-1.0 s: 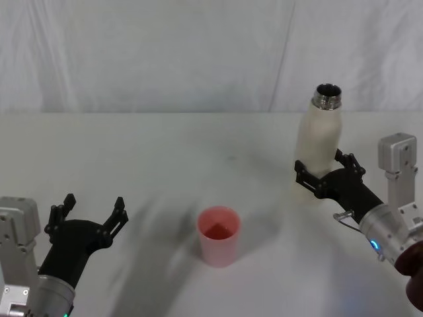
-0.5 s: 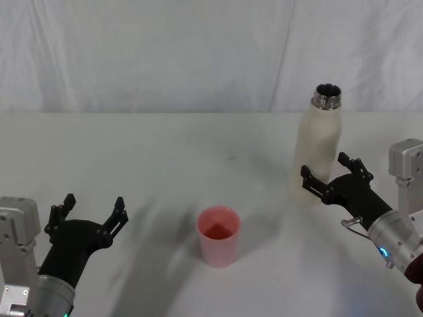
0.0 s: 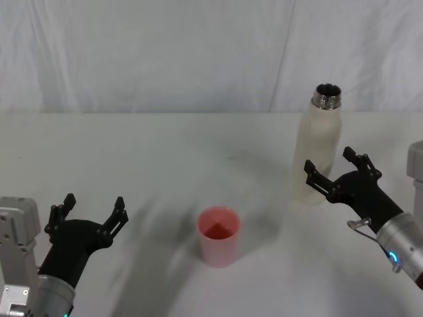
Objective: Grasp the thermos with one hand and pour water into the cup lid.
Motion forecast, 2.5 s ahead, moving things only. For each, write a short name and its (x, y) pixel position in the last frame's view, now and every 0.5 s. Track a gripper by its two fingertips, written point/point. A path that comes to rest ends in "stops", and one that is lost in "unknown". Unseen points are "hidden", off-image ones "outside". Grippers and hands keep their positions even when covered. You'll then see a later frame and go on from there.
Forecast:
robot's right gripper: (307, 160)/(344, 149) (311, 177)/(348, 167) (309, 194)/(345, 181) (307, 199)/(343, 186) stops

